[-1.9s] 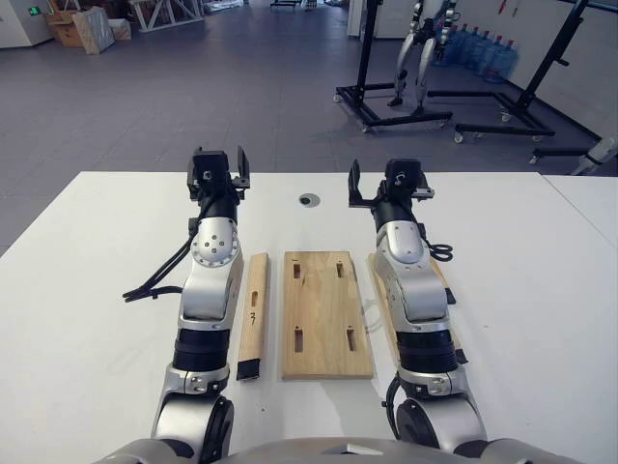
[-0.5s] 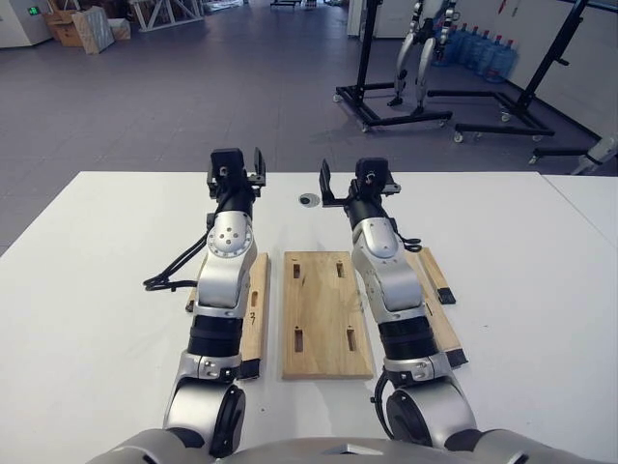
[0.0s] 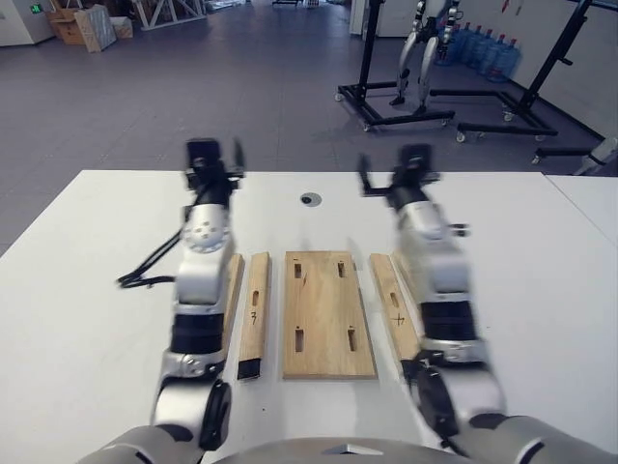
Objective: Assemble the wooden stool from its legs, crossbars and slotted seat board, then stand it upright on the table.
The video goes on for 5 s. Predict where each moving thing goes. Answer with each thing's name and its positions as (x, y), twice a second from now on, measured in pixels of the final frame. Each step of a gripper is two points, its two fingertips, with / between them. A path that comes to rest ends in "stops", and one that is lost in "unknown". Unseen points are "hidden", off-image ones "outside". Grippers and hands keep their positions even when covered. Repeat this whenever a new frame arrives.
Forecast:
short wooden crossbar: hidden (436, 277) (436, 277) (435, 276) (435, 276) (434, 274) (345, 203) (307, 195) (286, 208) (279, 213) (272, 219)
left gripper: (237, 138)/(193, 142) (129, 229)/(77, 239) (140, 225)/(89, 233) (150, 221)/(99, 229) (151, 220)/(101, 228) (157, 218)/(108, 226) (227, 171)/(197, 187) (255, 175)/(230, 191) (268, 194)/(243, 210) (274, 196)/(249, 210) (279, 198)/(255, 211)
right gripper: (363, 155)/(421, 152) (436, 255)/(486, 247) (436, 279)/(478, 274) (423, 280)/(462, 275) (437, 289)/(458, 285) (435, 288)/(455, 283) (353, 225)/(366, 217) (315, 221)/(326, 212) (293, 236)/(304, 225) (287, 241)/(298, 230) (281, 247)/(292, 236)

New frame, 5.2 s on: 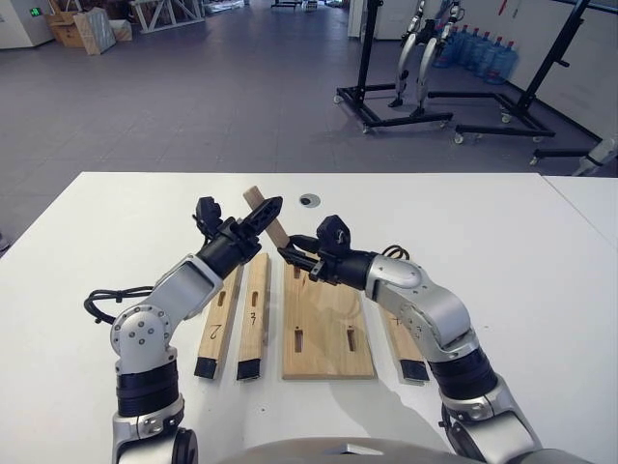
short wooden crossbar: (269, 221) (259, 224) (249, 227) (238, 230) (223, 245) (207, 259) (207, 271) (210, 276) (208, 277) (202, 281) (201, 282)
left gripper: (281, 198)/(258, 211) (268, 202)/(248, 213) (255, 206)/(239, 216) (241, 210)/(229, 218) (226, 226)/(214, 234) (211, 242)/(198, 249) (210, 254)/(198, 261) (216, 259)/(203, 265) (213, 261)/(200, 268) (216, 284)/(197, 288) (215, 261)/(185, 263)
right gripper: (278, 249)/(290, 238) (284, 251)/(299, 236) (289, 253)/(308, 233) (295, 254)/(317, 231) (299, 254)/(325, 231) (303, 253)/(334, 232) (305, 253)/(336, 233) (301, 256)/(333, 235) stops

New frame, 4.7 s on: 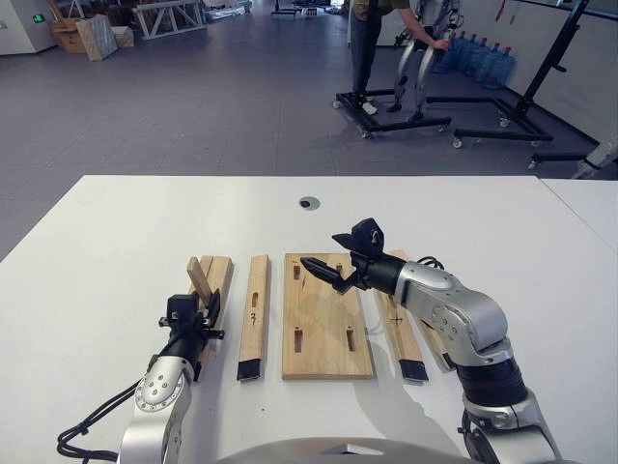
left gripper: (218, 289)/(189, 294) (212, 242)/(182, 242) (201, 153)/(164, 152) (215, 157)/(178, 157) (209, 181)/(175, 182) (189, 176)/(157, 178) (139, 104)/(101, 108) (179, 239)/(150, 236) (209, 323)/(181, 314) (223, 331)/(185, 319) (225, 338)/(185, 327)
right gripper: (300, 259)/(331, 237) (299, 258)/(330, 236) (296, 256)/(328, 235) (295, 255)/(327, 233) (295, 256)/(327, 234) (295, 256)/(327, 234) (299, 253)/(332, 233) (306, 254)/(341, 235) (309, 255)/(344, 237) (304, 257)/(339, 239) (303, 259)/(338, 240)

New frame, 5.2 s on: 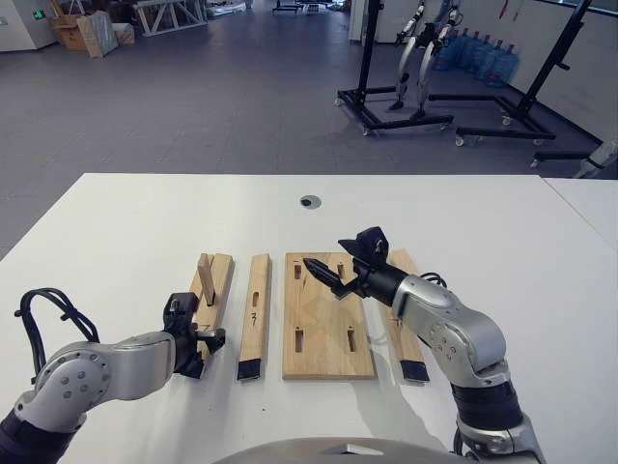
short wooden crossbar: (206, 279) (206, 279) (211, 230) (216, 181) (232, 180) (250, 192) (269, 204) (273, 206) (273, 206) (291, 203) (319, 188)
wooden leg marked 2: (208, 316) (209, 314) (236, 261) (263, 207) (283, 207) (301, 221) (319, 234) (323, 237) (323, 238) (337, 231) (360, 207)
left gripper: (222, 340)/(183, 330) (211, 337)/(190, 329) (240, 288)/(219, 285) (268, 239)/(247, 241) (285, 241)/(265, 243) (299, 257)/(280, 256) (313, 272)/(295, 270) (316, 276)/(298, 273) (316, 276)/(298, 273) (306, 268)/(285, 265) (286, 256)/(262, 255)
right gripper: (303, 259)/(338, 241) (303, 259)/(338, 241) (330, 220)/(350, 216) (356, 181)/(362, 191) (349, 173)/(347, 188) (333, 173)/(326, 191) (317, 173)/(305, 193) (315, 177)/(305, 193) (316, 181)/(310, 192) (330, 182)/(328, 189) (349, 172)/(354, 175)

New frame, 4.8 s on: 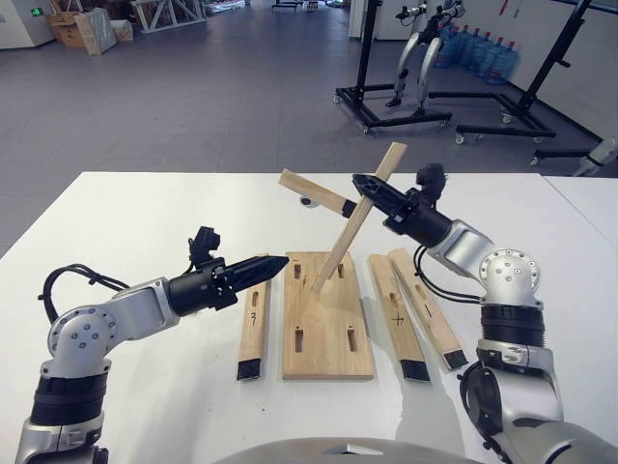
short wooden crossbar: (318, 193) (322, 181) (318, 177) (319, 198) (320, 219) (308, 233) (307, 223) (306, 219) stops
wooden leg marked 2: (358, 218) (363, 191) (363, 188) (365, 204) (366, 220) (353, 226) (350, 229) (350, 225) stops
wooden leg marked 3: (254, 316) (254, 316) (254, 316) (254, 316) (254, 316) (254, 316) (240, 316) stops
slotted wooden seat board: (323, 315) (323, 315) (323, 315) (323, 315) (323, 315) (323, 315) (295, 312) stops
left gripper: (289, 259)/(266, 256) (283, 251)/(258, 252) (281, 254)/(256, 256) (284, 259)/(259, 260) (287, 263)/(262, 263) (293, 268)/(267, 267) (295, 269)/(270, 268) (296, 270)/(271, 270) (298, 268)/(273, 266) (299, 267)/(275, 264) (303, 270)/(279, 267)
right gripper: (352, 176)/(354, 184) (345, 165)/(353, 161) (348, 164)/(352, 157) (349, 187)/(350, 175) (349, 209)/(348, 193) (333, 223)/(332, 204) (332, 218)/(335, 205) (324, 239)/(332, 223) (383, 165)/(389, 167) (417, 106)/(424, 119) (362, 115)/(383, 111)

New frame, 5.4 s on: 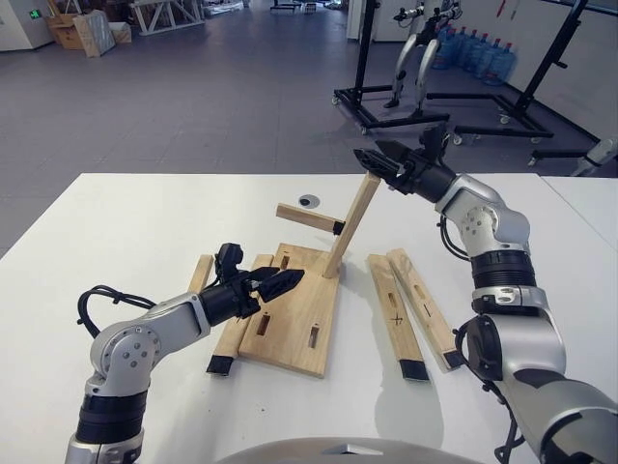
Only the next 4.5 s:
wooden leg marked 1: (427, 307) (427, 307) (427, 307) (423, 306) (420, 305) (425, 275) (432, 239) (412, 175) (332, 134) (295, 130)
slotted wooden seat board: (295, 309) (295, 309) (295, 309) (295, 309) (295, 309) (304, 311) (316, 313) stops
left gripper: (304, 272)/(280, 269) (300, 278)/(274, 272) (249, 313)/(211, 294) (250, 311)/(213, 293) (251, 309)/(215, 292) (262, 310)/(226, 292) (275, 311)/(240, 293) (244, 191)/(210, 189) (272, 73)/(266, 101) (291, 28)/(297, 74)
right gripper: (353, 151)/(376, 142) (441, 98)/(454, 102) (423, 281)/(455, 266) (419, 298)/(446, 284) (416, 315)/(438, 303) (419, 289)/(441, 279) (424, 252)/(447, 244) (410, 201)/(434, 193) (345, 182)/(363, 169) (315, 183)/(331, 167)

